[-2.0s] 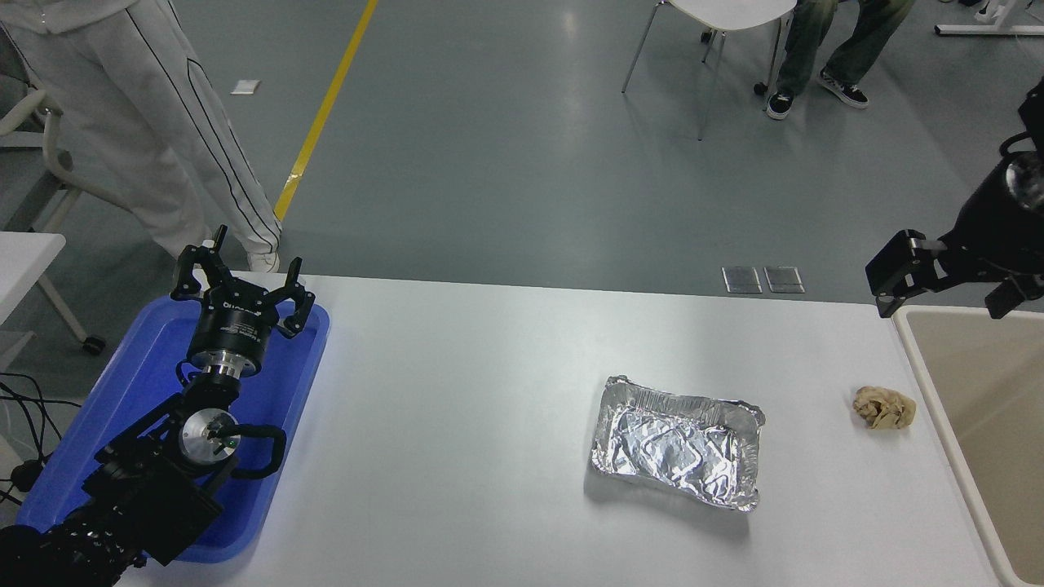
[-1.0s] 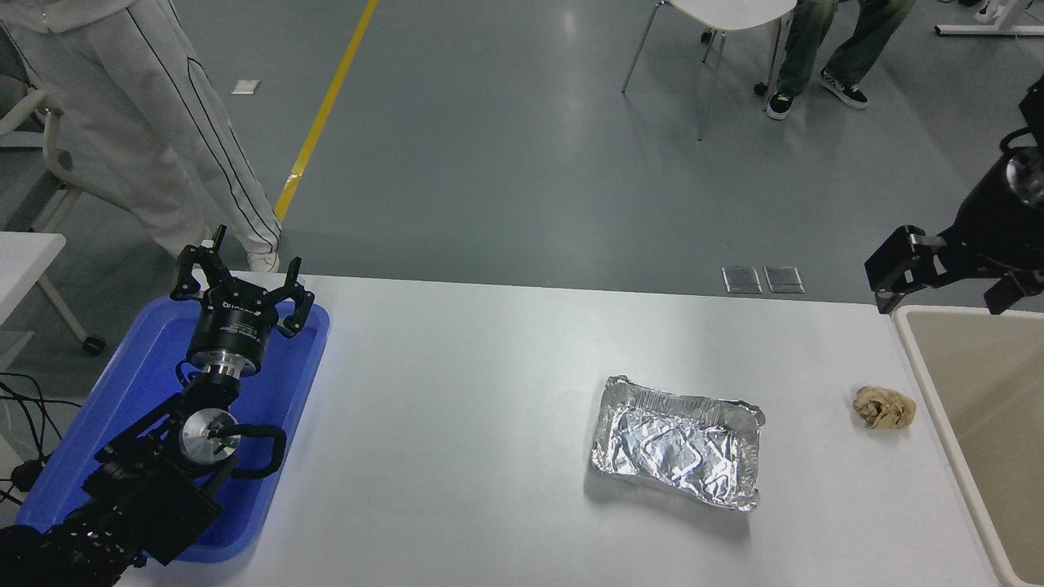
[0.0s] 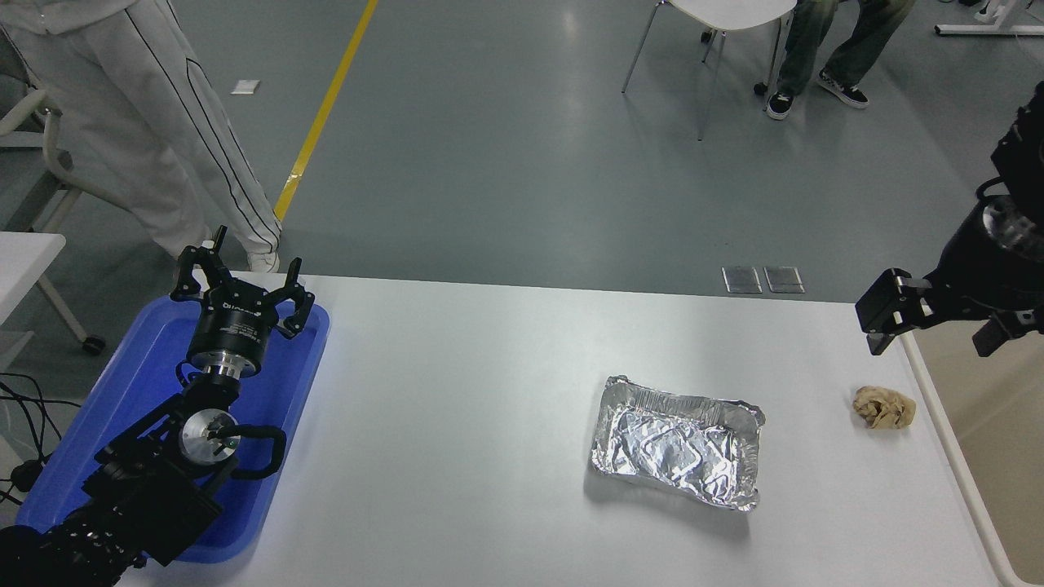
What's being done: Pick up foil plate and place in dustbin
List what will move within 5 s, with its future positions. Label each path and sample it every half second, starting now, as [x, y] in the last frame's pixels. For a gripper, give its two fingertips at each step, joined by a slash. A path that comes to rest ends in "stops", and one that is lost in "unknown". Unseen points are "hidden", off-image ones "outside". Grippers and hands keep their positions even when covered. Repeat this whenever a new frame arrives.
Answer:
silver foil tray: [677, 444] [677, 444] [677, 444] [677, 444] [677, 444] [677, 446] [683, 451] [715, 438] [756, 408] [791, 365] [823, 297]
robot's right gripper: [885, 347]/[987, 348] [833, 375]/[924, 377] [782, 389]/[860, 395] [748, 422]/[819, 429] [734, 451]/[795, 460] [748, 478]/[748, 478] [753, 487]/[753, 487] [795, 472]/[795, 472] [850, 445]/[850, 445] [886, 401]/[886, 401] [926, 323]/[926, 323]

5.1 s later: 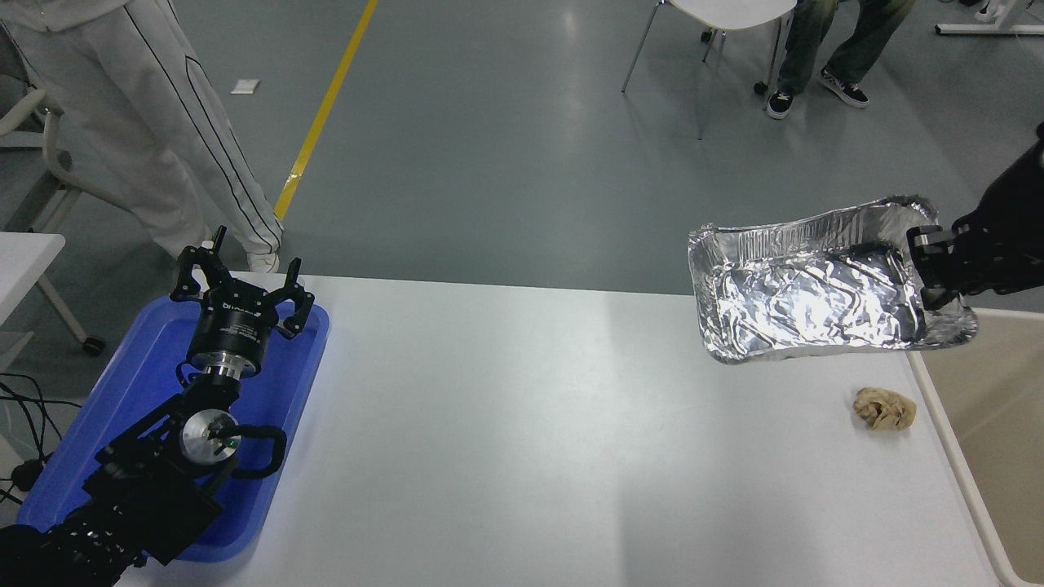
silver foil tray: [829, 282] [872, 242] [988, 278] [1040, 307] [1038, 355] [1034, 341] [1036, 336] [1037, 351] [1030, 396] hidden hidden
robot's right gripper: [936, 306]/[936, 306] [982, 265]/[982, 265] outside outside outside outside outside outside outside outside outside

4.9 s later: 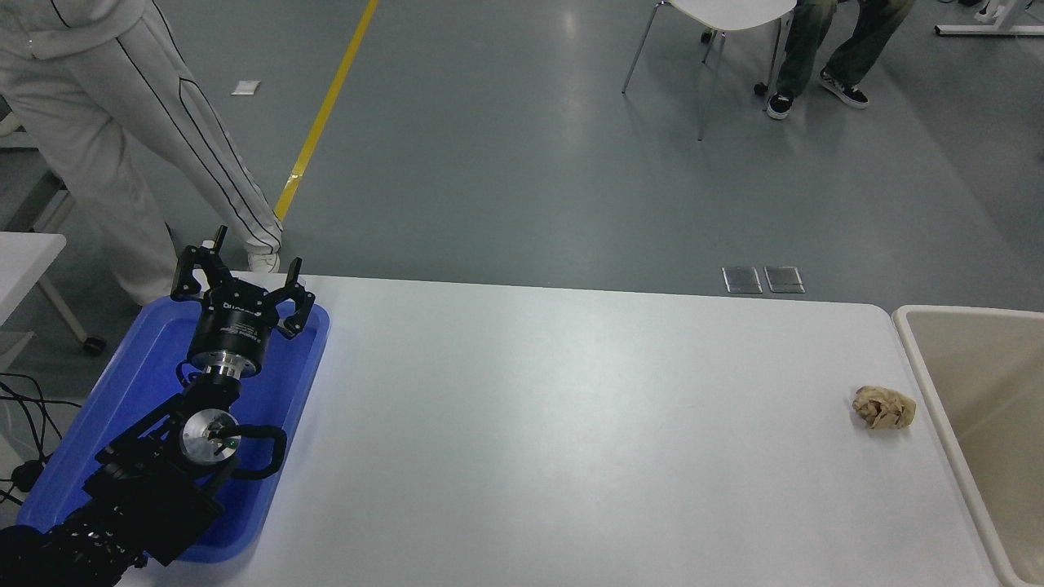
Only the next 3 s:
robot's right gripper: outside outside outside [1024, 434]/outside [976, 333]/outside [884, 308]/[986, 306] [864, 309]/[963, 301]

